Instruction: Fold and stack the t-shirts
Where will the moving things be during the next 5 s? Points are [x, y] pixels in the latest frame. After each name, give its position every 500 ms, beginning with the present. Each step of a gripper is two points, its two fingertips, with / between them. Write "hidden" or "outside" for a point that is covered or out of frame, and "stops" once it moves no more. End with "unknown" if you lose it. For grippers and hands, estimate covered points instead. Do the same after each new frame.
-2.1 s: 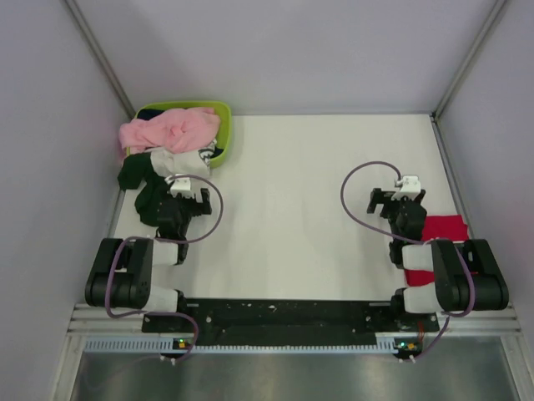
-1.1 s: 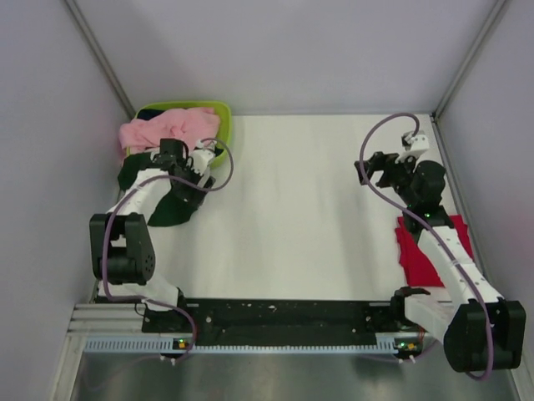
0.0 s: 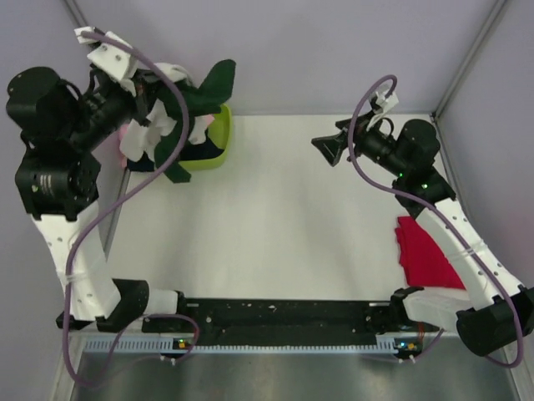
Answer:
white t-shirt with green sleeves: [175, 115] [261, 213] [271, 218] [272, 212] [278, 205] [305, 175] [321, 155] [312, 201] [297, 213] [296, 215] [299, 209]
robot's left gripper: [169, 74]/[169, 74] [277, 144]/[277, 144] [278, 124]/[293, 143] [243, 233]/[252, 252] [253, 250]/[260, 274] [235, 196]/[235, 196] [163, 103]/[163, 103] [191, 118]/[208, 134] [274, 196]/[277, 207] [269, 237]/[270, 247] [264, 238]/[265, 245]
robot's right gripper: [312, 139]/[335, 124] [324, 144]/[347, 134] [328, 188]/[350, 186] [292, 250]/[301, 247] [306, 239]/[306, 239] [387, 145]/[387, 145] [479, 75]/[480, 75] [391, 102]/[392, 102] [364, 151]/[364, 151] [364, 158]/[364, 158] [366, 156]/[366, 156]

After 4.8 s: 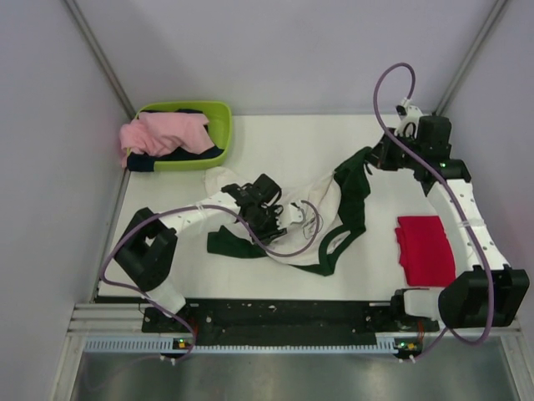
white t-shirt with green sleeves: [296, 215] [304, 201] [310, 179] [284, 142] [346, 159] [325, 187] [314, 197] [314, 197] [314, 197] [313, 159] [324, 173]
robot's left gripper: [267, 237]/[269, 245] [259, 240]/[259, 240] [211, 134]/[211, 134] [149, 86]/[149, 86] [192, 94]/[192, 94] [236, 109]/[251, 121] [240, 157]/[247, 173] [229, 220]/[234, 239] [232, 228]/[232, 229] [213, 154]/[213, 154] [199, 184]/[204, 193]
robot's right gripper: [365, 157]/[365, 157] [369, 154]/[369, 154] [422, 99]/[423, 99] [497, 49]/[498, 49] [495, 3]/[496, 3] [365, 92]/[370, 94] [364, 144]/[393, 149] [347, 262]/[369, 268] [353, 276]/[353, 276] [385, 177]/[385, 177] [411, 145]/[411, 146]

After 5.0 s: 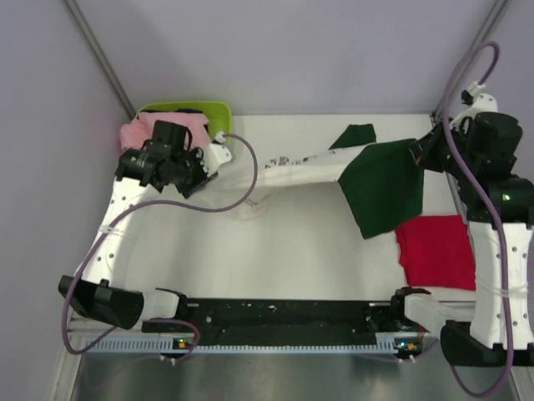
white t-shirt with green sleeves: [324, 172] [321, 186] [320, 190] [315, 162] [345, 155] [321, 163] [334, 98] [326, 143] [321, 172] [318, 190] [309, 197]
robot's left gripper: [199, 183]/[203, 190] [238, 239]/[237, 254] [242, 252]/[240, 269] [217, 164]/[217, 164] [140, 113]/[140, 113] [184, 85]/[184, 85] [195, 40]/[195, 40] [209, 150]/[209, 150] [184, 126]/[184, 126] [127, 117]/[127, 117] [189, 102]/[189, 102]
robot's right gripper: [412, 145]/[413, 145] [371, 177]/[371, 177] [371, 178]/[372, 178] [399, 133]/[400, 133] [500, 114]/[500, 114] [435, 58]/[436, 58] [449, 22]/[449, 22] [409, 146]/[410, 147] [441, 131]/[441, 131] [493, 147]/[494, 146] [418, 95]/[419, 95]

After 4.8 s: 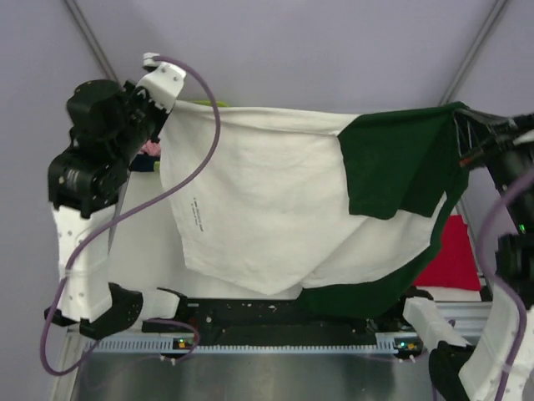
white t-shirt with green sleeves: [310, 200] [307, 190] [305, 185] [305, 185] [306, 184] [309, 171] [319, 171] [323, 153] [337, 78] [341, 109] [325, 164]
robot's left gripper: [160, 102]/[160, 102] [219, 100]/[222, 102] [222, 110]/[235, 126] [212, 211]/[215, 232] [217, 209]/[217, 216] [202, 188]/[202, 188] [185, 142]/[185, 142] [173, 76]/[173, 76] [190, 10]/[190, 10] [209, 66]/[209, 66] [212, 200]/[212, 200]
robot's right gripper: [457, 105]/[458, 105] [377, 120]/[378, 120] [375, 129]/[392, 136] [346, 248]/[368, 252] [346, 268]/[346, 268] [378, 218]/[378, 219] [461, 138]/[462, 139] [485, 66]/[485, 67] [493, 5]/[493, 5] [491, 72]/[491, 72] [411, 200]/[411, 200]

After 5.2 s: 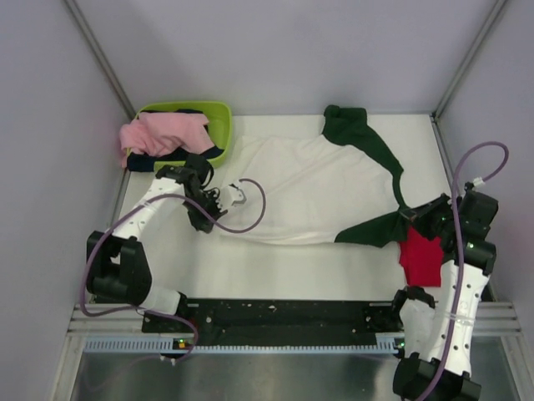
white t-shirt with green sleeves: [315, 184] [315, 182] [313, 177] [313, 177] [313, 177] [313, 177] [307, 183] [297, 208] [295, 223] stops
robot's left gripper: [210, 231]/[210, 231] [220, 197]/[220, 197] [219, 193]/[219, 193] [210, 180]/[221, 192] [222, 193]/[229, 208] [225, 209]/[227, 216] [210, 217]/[210, 217] [195, 266]/[195, 266] [186, 202]/[197, 215] [190, 183]/[207, 194] [198, 191]/[214, 199]
robot's right gripper: [403, 212]/[403, 212] [389, 188]/[390, 188] [393, 169]/[393, 169] [392, 159]/[405, 167] [410, 189]/[429, 199] [396, 211]/[406, 217] [401, 214]/[402, 214] [396, 228]/[396, 228] [389, 183]/[407, 189] [336, 125]/[349, 129] [314, 142]/[320, 143]

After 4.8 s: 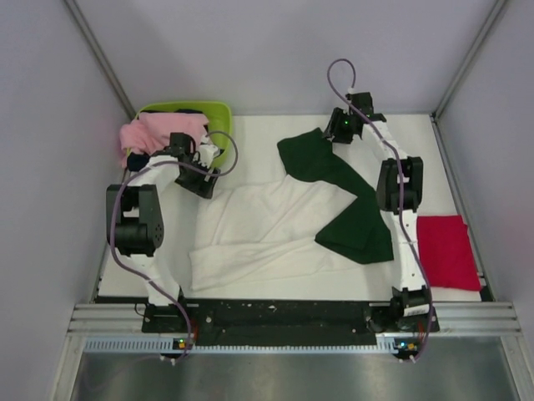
white t-shirt with green sleeves: [295, 223] [295, 223] [295, 223] [295, 223] [295, 223] [293, 230] [293, 240] [295, 242] [294, 243] [294, 244] [296, 240]
robot's left gripper: [194, 188]/[211, 197] [209, 195]/[209, 195] [197, 197]/[197, 197] [196, 214]/[196, 214] [196, 213]/[196, 213] [193, 210]/[193, 210] [187, 235]/[187, 235] [182, 212]/[182, 212] [177, 243]/[187, 256] [197, 222]/[201, 228] [203, 251]/[207, 260]
robot's right gripper: [320, 138]/[330, 141] [315, 150]/[315, 151] [344, 166]/[344, 166] [336, 151]/[350, 152] [315, 149]/[316, 149] [330, 147]/[330, 147] [366, 230]/[367, 230] [388, 222]/[388, 222] [380, 232]/[394, 240] [373, 184]/[390, 192] [358, 191]/[359, 191]

